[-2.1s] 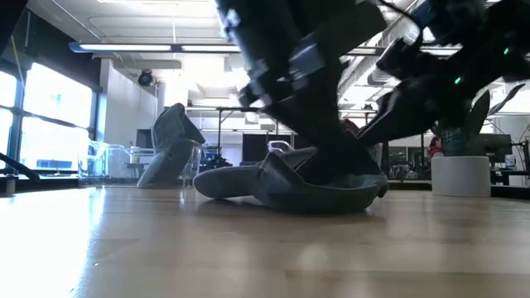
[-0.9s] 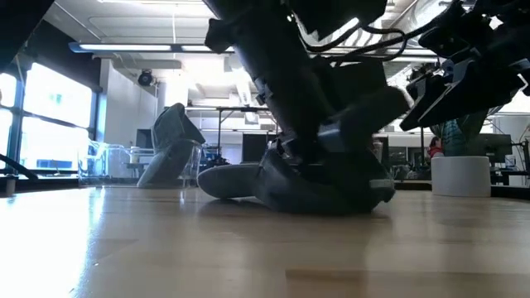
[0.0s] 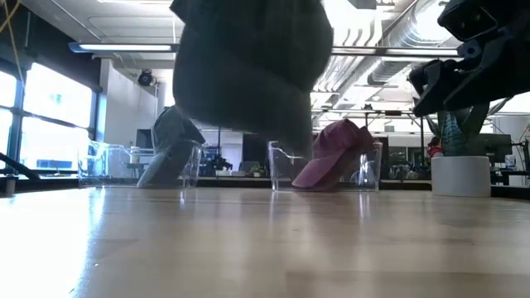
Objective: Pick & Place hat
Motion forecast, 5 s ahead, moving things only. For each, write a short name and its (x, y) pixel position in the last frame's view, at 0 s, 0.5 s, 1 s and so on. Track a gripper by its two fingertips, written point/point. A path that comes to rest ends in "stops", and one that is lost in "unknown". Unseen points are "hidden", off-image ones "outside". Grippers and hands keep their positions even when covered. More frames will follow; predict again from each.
dark green baseball cap: (251, 65) (268, 93) (295, 103) (318, 108) (298, 121) (248, 111) (109, 116) (101, 97) (164, 136) (196, 170) (200, 176)
robot's left gripper: outside (281, 18)/(281, 18) (310, 43)/(310, 43) (326, 42)/(326, 42) (298, 69)/(298, 69) (241, 49)/(241, 49) (149, 47)/(149, 47) outside (214, 77)/(214, 77) (256, 112)/(263, 109) (330, 121)/(341, 110)
robot's right gripper: (444, 109)/(416, 115) (430, 88)/(397, 95) (409, 32)/(377, 47) (351, 81)/(336, 83) (383, 76)/(366, 80) (417, 58)/(380, 62) (418, 63)/(381, 67) (421, 69)/(384, 73) (422, 66)/(384, 70) (444, 96)/(404, 100) (510, 118)/(459, 113)

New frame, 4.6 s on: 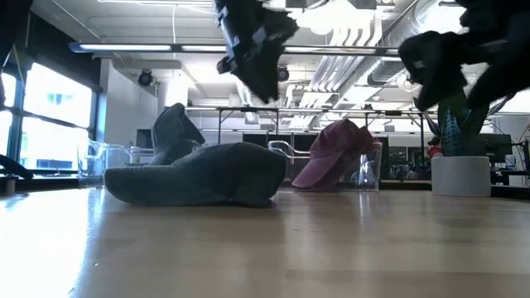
dark green baseball cap: (200, 176) (200, 176) (187, 176) (164, 175) (135, 174) (113, 173) (144, 148) (197, 85) (182, 48) (155, 70) (138, 125)
robot's left gripper: (267, 105)/(275, 102) (337, 133)/(351, 125) (285, 184)/(296, 198) (243, 176)/(245, 187) (195, 175)/(192, 190) (161, 177)/(155, 188) (191, 133)/(191, 133) (202, 28)/(202, 28) outside (158, 14)/(158, 14) (141, 79)/(141, 79)
robot's right gripper: (463, 105)/(419, 108) (509, 114)/(459, 108) (504, 111)/(457, 105) stops

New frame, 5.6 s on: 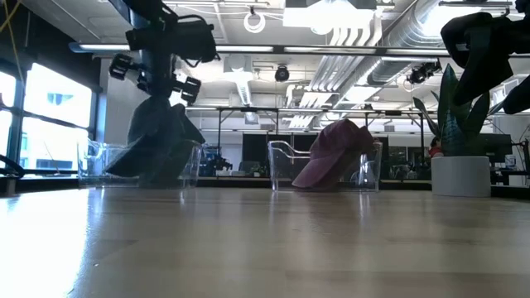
dark green baseball cap: (149, 142) (149, 146) (147, 148) (149, 149) (154, 150) (156, 150) stops
robot's left gripper: (160, 94)/(160, 94) (178, 112)/(186, 114) (141, 83)/(152, 88) (140, 137)/(140, 137) (160, 132)/(160, 132) (140, 95)/(140, 95) (164, 131)/(164, 131) (180, 83)/(180, 83) (186, 83)/(186, 83) (183, 119)/(183, 119) (157, 108)/(157, 108)
robot's right gripper: (504, 110)/(456, 104) (504, 109)/(456, 103) (503, 109)/(456, 103) (497, 104)/(451, 98) (497, 104)/(451, 98) (496, 104)/(451, 98) (488, 102)/(446, 96) (444, 42)/(428, 50) outside/(408, 1) (394, 71)/(394, 71) (408, 87)/(408, 87)

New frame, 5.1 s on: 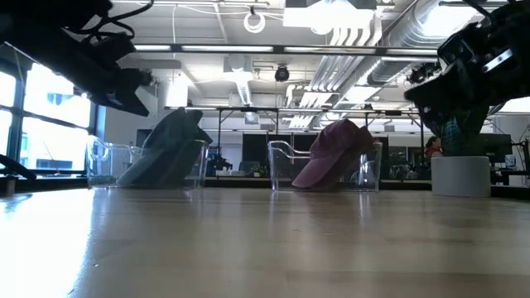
robot's left gripper: (151, 109)/(151, 109) (138, 110)/(138, 110) (131, 80)/(131, 80) (135, 71)/(135, 71) (142, 89)/(142, 89) (142, 111)/(142, 111) (142, 111)/(142, 111) (142, 111)/(142, 111) (142, 111)/(142, 111) (142, 111)/(142, 111) (134, 65)/(134, 65)
robot's right gripper: (407, 94)/(407, 94) (416, 119)/(416, 119) (412, 110)/(412, 110) (419, 108)/(418, 108) (423, 107)/(423, 107) (412, 91)/(412, 91) (422, 69)/(422, 69) (418, 84)/(418, 84) (419, 74)/(419, 74) stops

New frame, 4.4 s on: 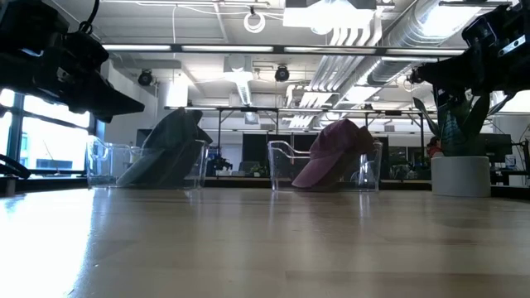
robot's left gripper: (142, 111)/(142, 111) (134, 76)/(134, 76) stops

